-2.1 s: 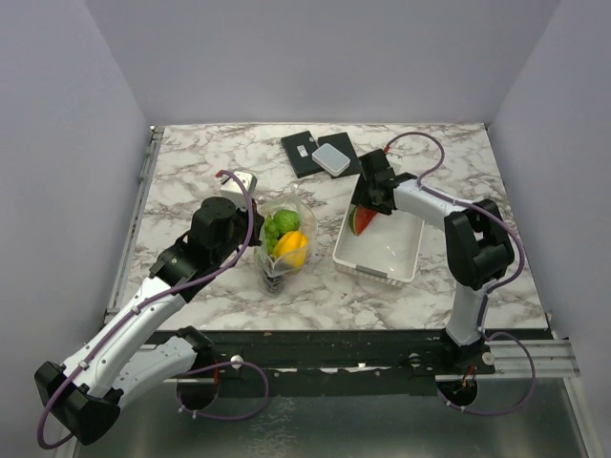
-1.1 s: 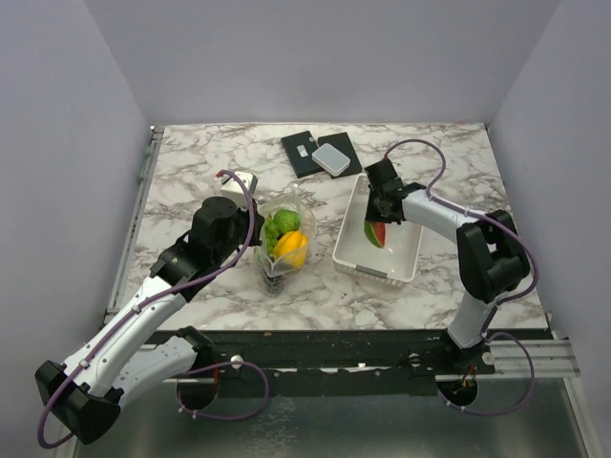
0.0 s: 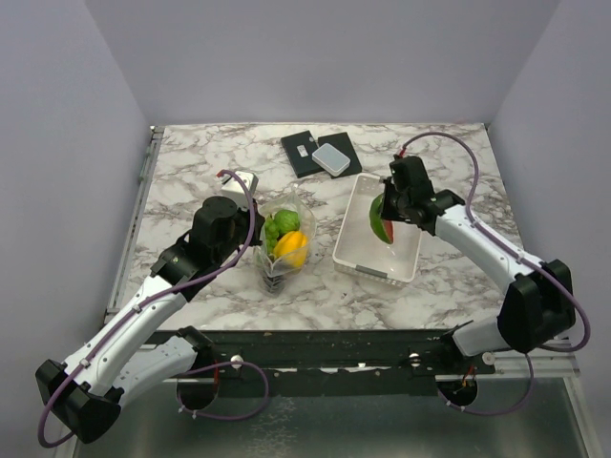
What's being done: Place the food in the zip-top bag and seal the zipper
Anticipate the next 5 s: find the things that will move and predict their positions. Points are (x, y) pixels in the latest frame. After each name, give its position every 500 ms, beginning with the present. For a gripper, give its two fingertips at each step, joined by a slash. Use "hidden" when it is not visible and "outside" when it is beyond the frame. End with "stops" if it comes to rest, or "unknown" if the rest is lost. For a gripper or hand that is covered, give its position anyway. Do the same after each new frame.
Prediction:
watermelon slice: (382, 219) (369, 206) (344, 213) (318, 229) (303, 236) (292, 233) (287, 223) (283, 220) (282, 228) (285, 232) (282, 253)
clear zip-top bag of toy food: (284, 240) (284, 240) (284, 240) (284, 240) (284, 240) (284, 240) (284, 241) (284, 242) (284, 244) (284, 247) (286, 257)
robot's right gripper: (382, 211)/(382, 211) (372, 201)/(372, 201) (348, 210)/(348, 210) (318, 227)/(318, 227) (308, 227)/(308, 227) (295, 223)/(295, 223) (292, 208)/(292, 208) (289, 208)/(289, 208) (282, 219)/(288, 221) (283, 207)/(296, 209) (307, 200)/(320, 197)

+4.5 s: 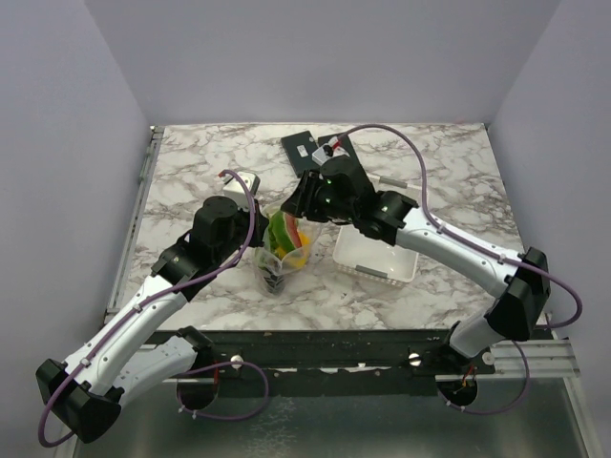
watermelon slice: (285, 232) (282, 253) (279, 274) (282, 291) (284, 293) (283, 295) (282, 296) (282, 295) (284, 293) (284, 290) (290, 293)
clear zip-top bag of toy food: (284, 247) (286, 257) (288, 266) (293, 277) (295, 281) (293, 284) (291, 284) (291, 284) (290, 282) (292, 285) (299, 293)
robot's left gripper: (268, 219)/(268, 219) (269, 220)/(269, 220) (278, 228)/(278, 228) (293, 243)/(293, 243) (295, 245)/(295, 245) (294, 247)/(294, 247) (294, 247)/(294, 247) (294, 247)/(294, 247) (294, 245)/(294, 245) (289, 243)/(290, 244) (278, 237)/(284, 244)
robot's right gripper: (283, 207)/(296, 209) (306, 200)/(320, 197) (334, 213)/(348, 201) (344, 266)/(349, 245) (340, 290)/(338, 267) (319, 297)/(316, 274) (309, 298)/(307, 279) (306, 283)/(306, 281) (310, 277)/(310, 277) (312, 271)/(312, 271) (319, 272)/(319, 272)

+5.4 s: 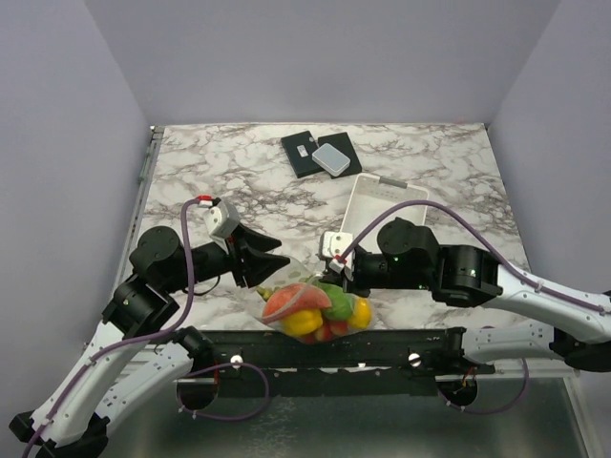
watermelon slice: (296, 302) (285, 307) (276, 310) (271, 311) (272, 310) (274, 309) (280, 307) (294, 302) (317, 291) (338, 279) (358, 264)
clear zip-top bag of toy food: (310, 305) (307, 315) (299, 319) (296, 322) (298, 323) (300, 321) (304, 316) (316, 307) (336, 295) (356, 284) (369, 267)
robot's left gripper: (283, 243)/(291, 258) (294, 260)/(296, 286) (300, 272)/(298, 294) (298, 283)/(296, 295) (301, 280)/(299, 293) (300, 286)/(300, 288) (301, 283)/(301, 285) (302, 281)/(302, 282) (303, 279)/(303, 280) stops
robot's right gripper: (319, 278)/(319, 278) (313, 291)/(313, 291) (301, 294)/(301, 294) (300, 297)/(300, 297) (300, 296)/(300, 296) (300, 296)/(300, 296) (307, 289)/(307, 289) (329, 274)/(329, 274) (353, 253)/(353, 253) (376, 233)/(376, 233) (399, 217)/(399, 217)

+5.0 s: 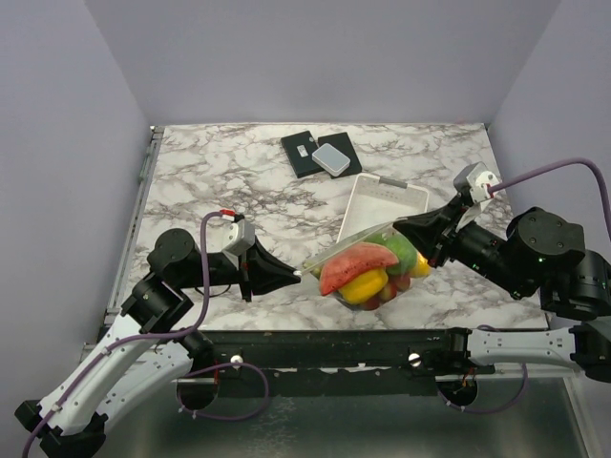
watermelon slice: (357, 264) (366, 260) (375, 252) (368, 246) (335, 255) (310, 279) (300, 282) (298, 283) (300, 288) (298, 279) (285, 244)
clear zip-top bag of toy food: (368, 267) (377, 263) (384, 255) (381, 253) (355, 269) (336, 293) (328, 295) (324, 295) (323, 292) (315, 278) (298, 239)
robot's left gripper: (301, 275)/(301, 277) (300, 274)/(300, 275) (299, 267)/(301, 283) (290, 238)/(303, 271) (291, 218)/(307, 253) (299, 223)/(312, 261) (304, 250)/(308, 290) (305, 255)/(310, 289) (309, 271)/(309, 272) (308, 263)/(308, 263) (290, 233)/(290, 233)
robot's right gripper: (397, 217)/(397, 217) (417, 208)/(417, 208) (417, 206)/(417, 206) (406, 208)/(406, 208) (367, 233)/(367, 233) (341, 254)/(341, 254) (329, 263)/(329, 263) (322, 263)/(322, 263) (322, 264)/(322, 264) (331, 256)/(331, 255) (353, 242)/(364, 230)

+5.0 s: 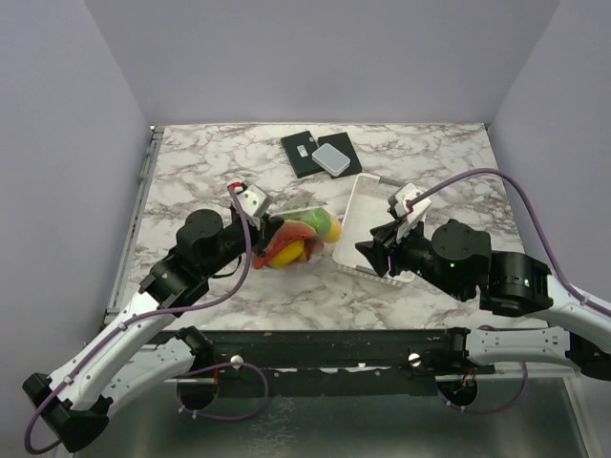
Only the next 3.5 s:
watermelon slice: (284, 241) hidden hidden hidden hidden (279, 264) stops
clear zip-top bag of toy food: (297, 236) (272, 205) (268, 210) (265, 215) (264, 228) (276, 241) stops
robot's left gripper: (283, 218)/(283, 218) (258, 186)/(258, 186) (274, 193)/(274, 193) (291, 217)/(294, 218) (298, 240)/(319, 246) (293, 232)/(322, 243) (251, 207)/(285, 211) (221, 206)/(255, 203)
robot's right gripper: (356, 243)/(370, 230) (346, 254)/(364, 240) (346, 261)/(364, 246) (346, 265)/(369, 248) (347, 256)/(373, 243) (357, 241)/(385, 233) (400, 214)/(427, 219) (403, 215)/(428, 216)

